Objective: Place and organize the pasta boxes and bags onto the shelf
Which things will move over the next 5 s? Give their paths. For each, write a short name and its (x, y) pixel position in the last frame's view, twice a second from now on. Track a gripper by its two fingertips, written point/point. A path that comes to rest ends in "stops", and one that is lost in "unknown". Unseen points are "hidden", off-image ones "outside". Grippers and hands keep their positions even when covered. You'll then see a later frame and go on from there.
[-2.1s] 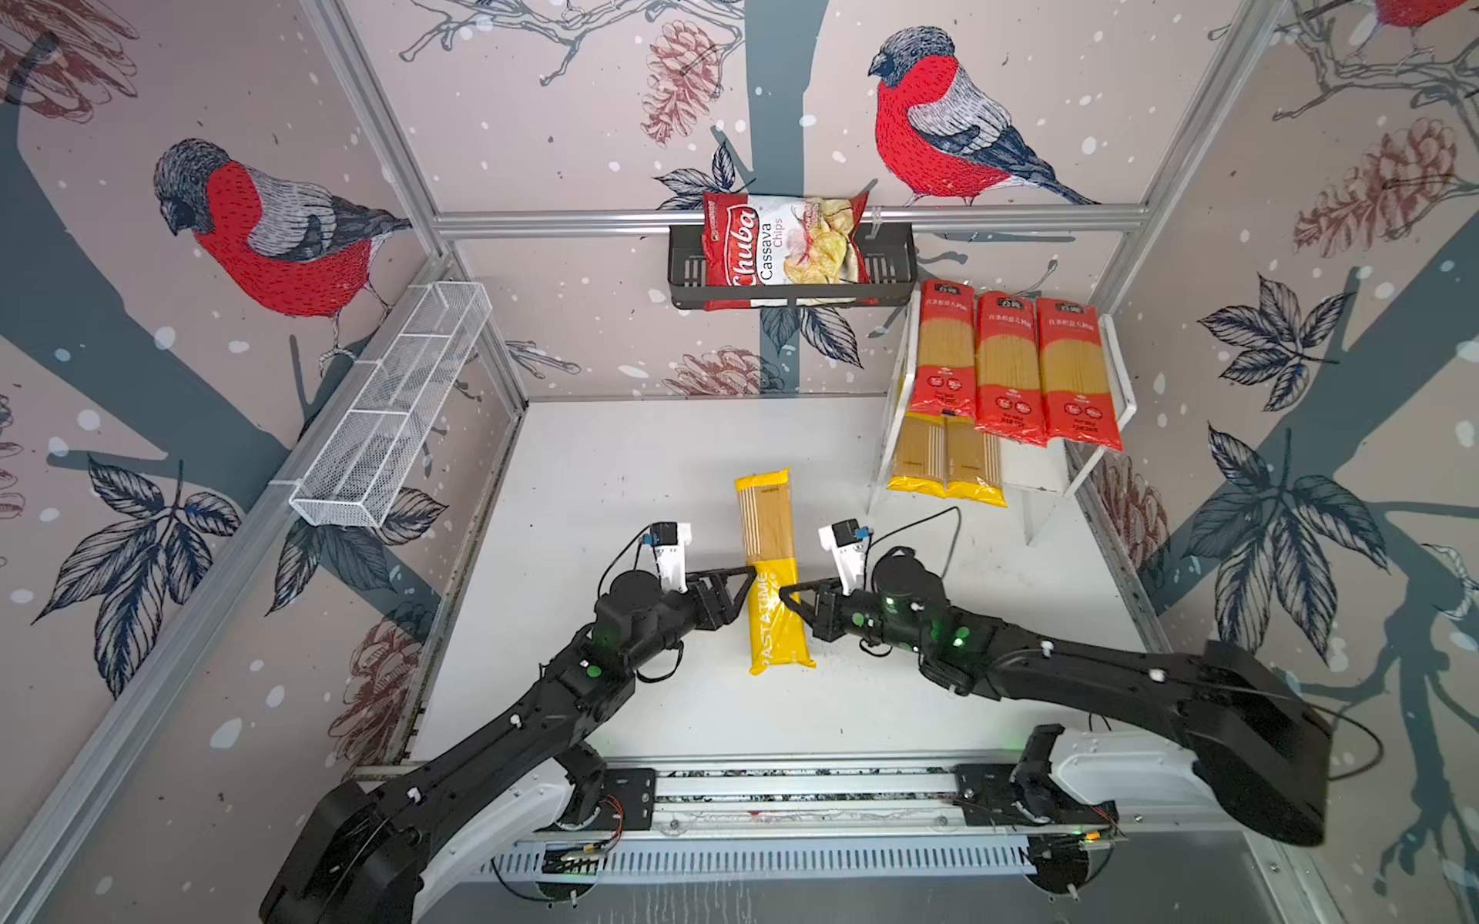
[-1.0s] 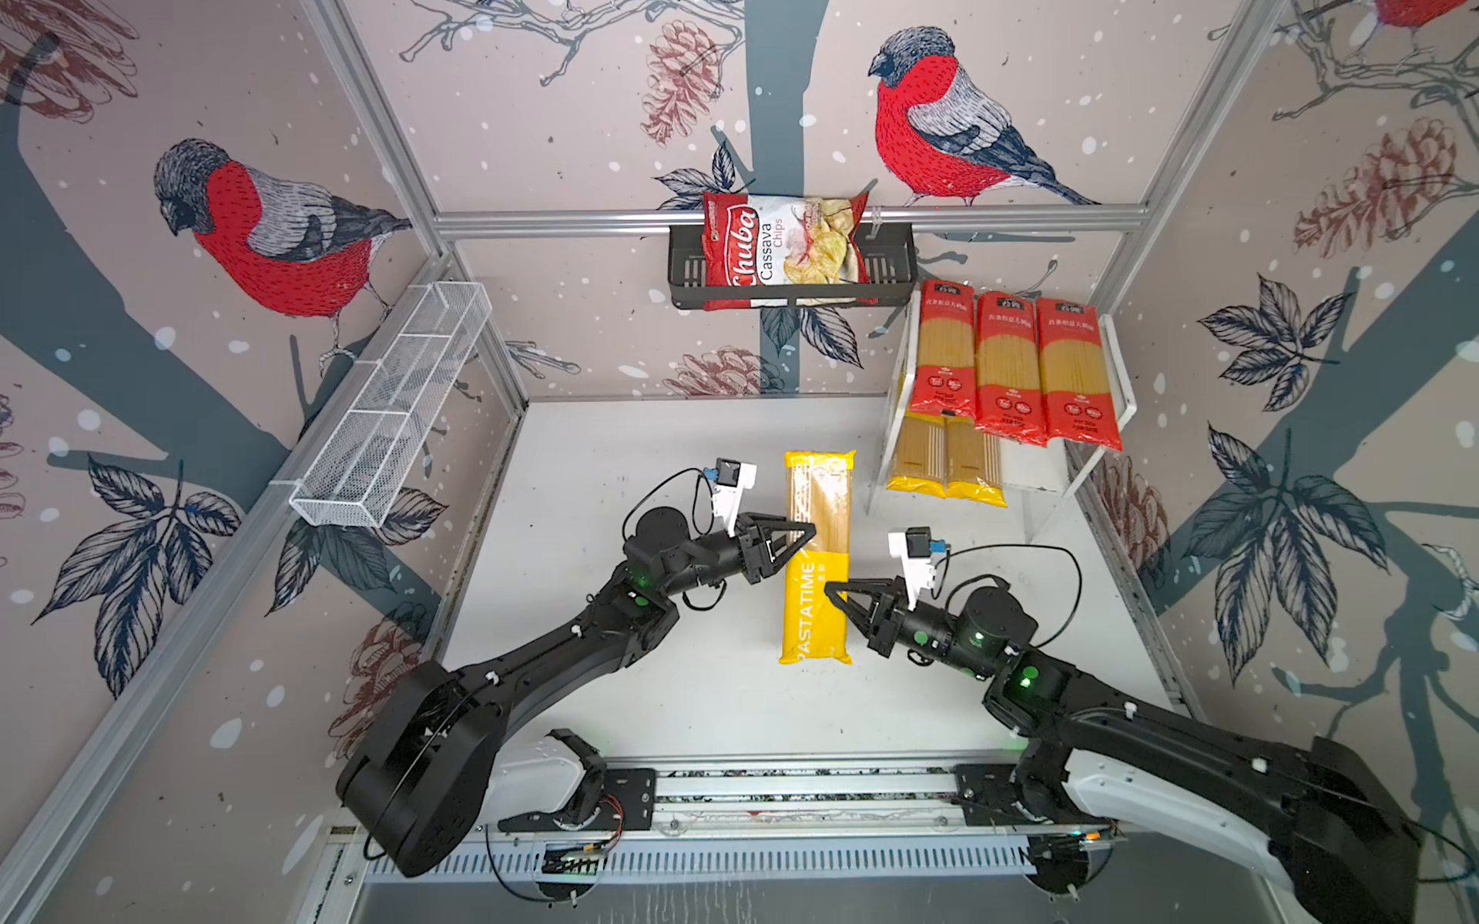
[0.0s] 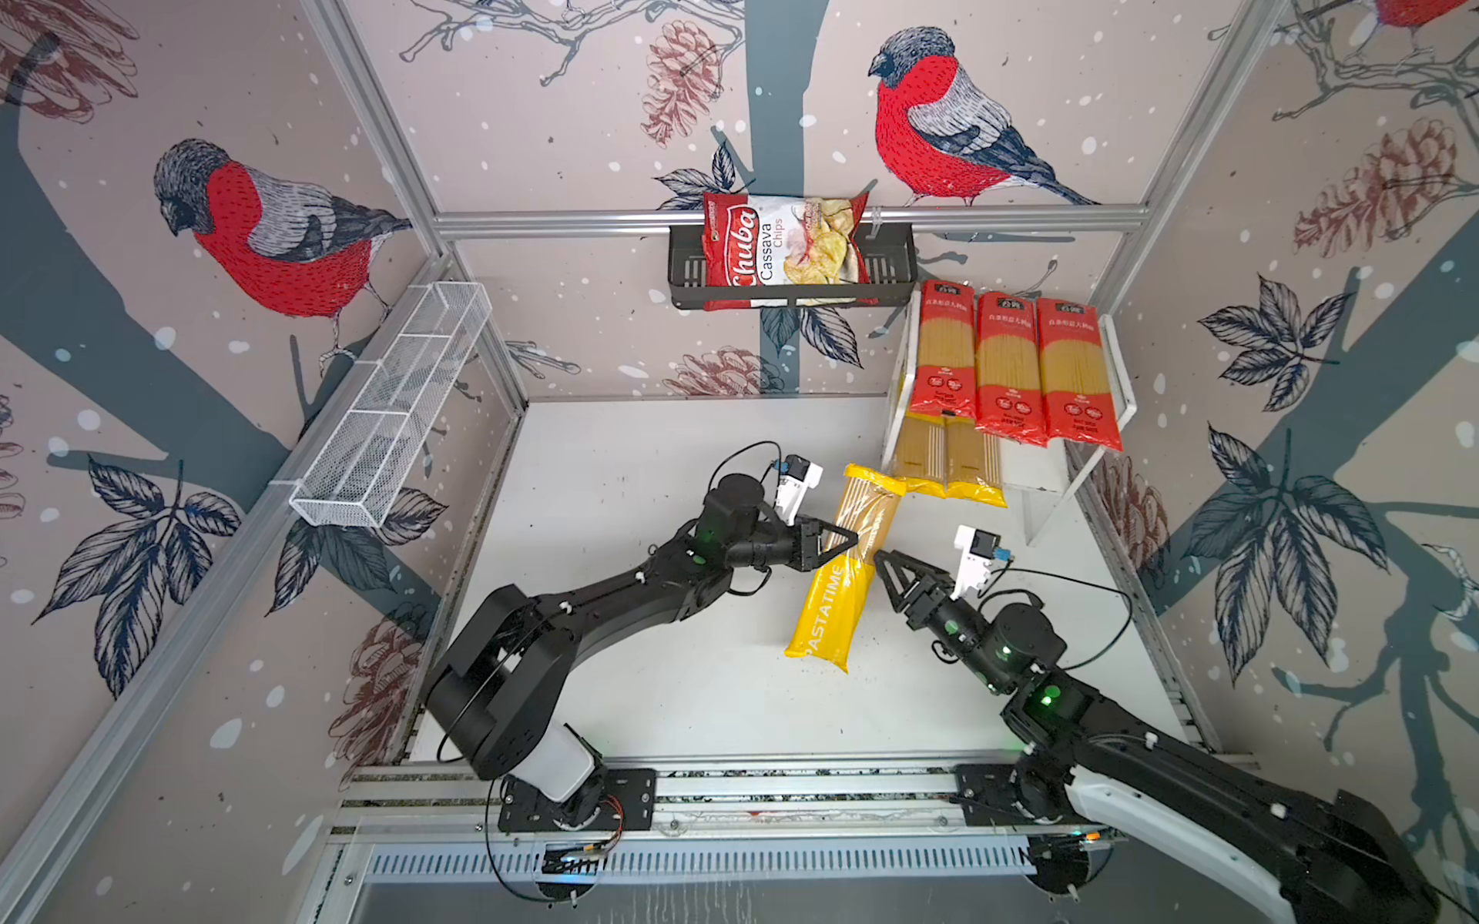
yellow spaghetti bag: (846, 566) (891, 544) (929, 522) (939, 502) (941, 496) (947, 496) (956, 500) (963, 496) (979, 484) (1001, 467) (1021, 451)
robot's left gripper: (853, 537)/(857, 538) (908, 530)/(912, 531) (936, 493)/(941, 493) (941, 471)/(945, 469) (942, 469)/(946, 466) (945, 461)/(949, 458) (951, 468)/(954, 465) (947, 470)/(958, 461) (936, 475)/(949, 466) (897, 508)/(912, 504) (868, 535)/(885, 533)
robot's right gripper: (877, 554)/(890, 554) (925, 543)/(938, 551) (927, 551)/(944, 564) (927, 560)/(939, 576) (942, 549)/(945, 562) (947, 546)/(948, 566) (954, 538)/(953, 554) (962, 537)/(961, 541) (993, 522)/(993, 528) (1029, 483)/(1029, 490) (1020, 484)/(1021, 495)

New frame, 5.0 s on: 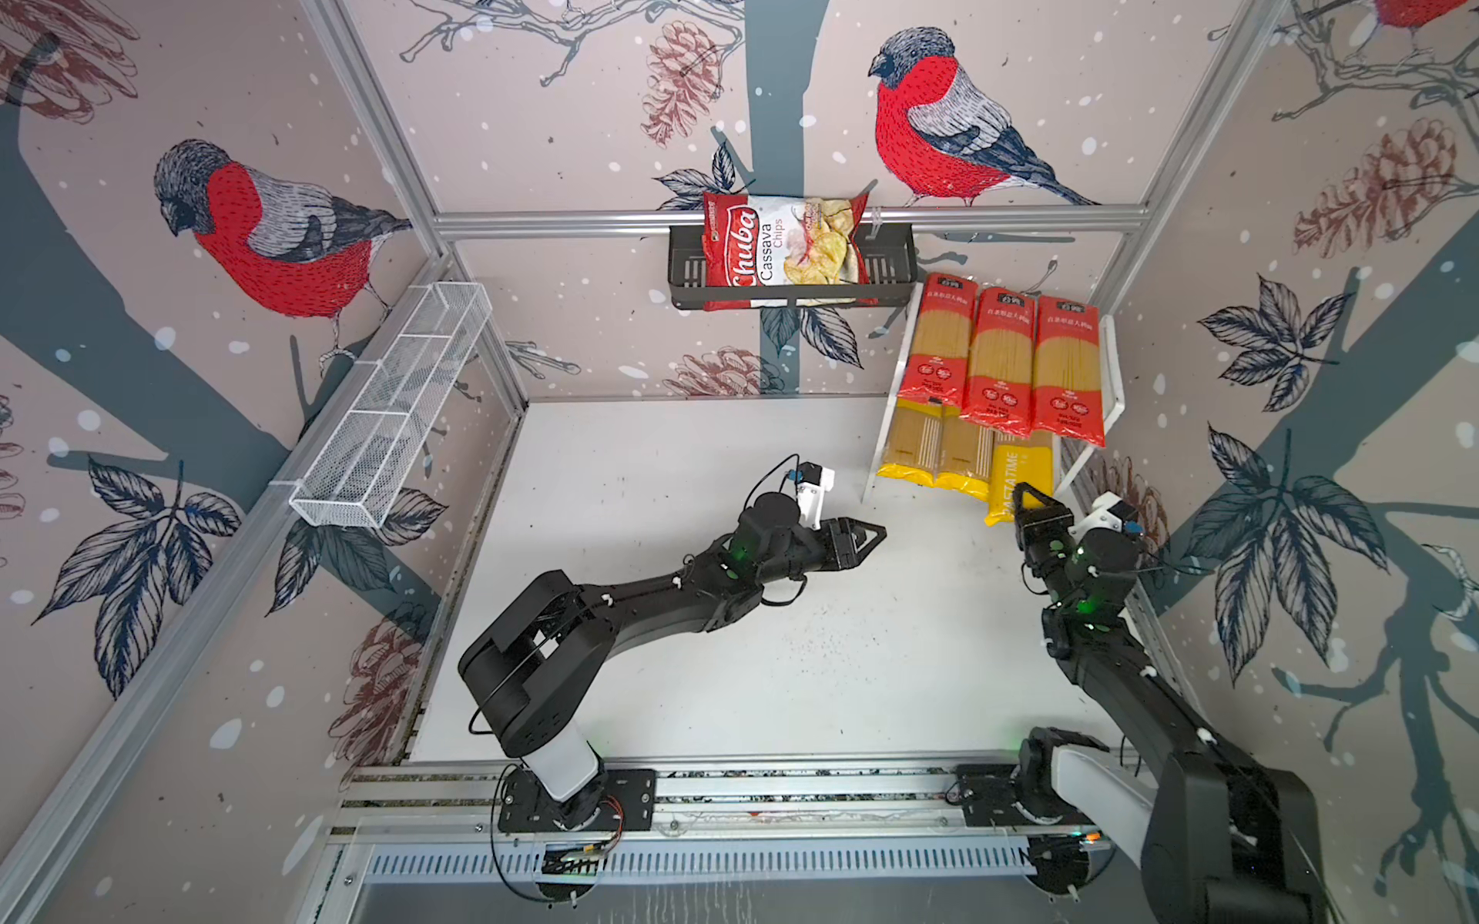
robot's left gripper: (868, 534)/(885, 533) (865, 537)/(883, 535) (863, 538)/(881, 537) (862, 541)/(880, 540) (862, 541)/(880, 540) (864, 541)/(882, 540) (859, 541)/(878, 540) (779, 534)/(805, 537) (630, 543)/(670, 541) (558, 555)/(598, 543) (564, 541)/(604, 533)
robot's right gripper: (1020, 484)/(1021, 494) (1014, 495)/(1016, 514) (1021, 504)/(1021, 511) (1025, 486)/(1025, 493) (1017, 482)/(1018, 498) (1018, 497)/(1019, 505) (1017, 487)/(1019, 506) (960, 516)/(974, 533) (993, 508)/(1027, 525) (1022, 517)/(1060, 538) (1039, 527)/(1078, 548)

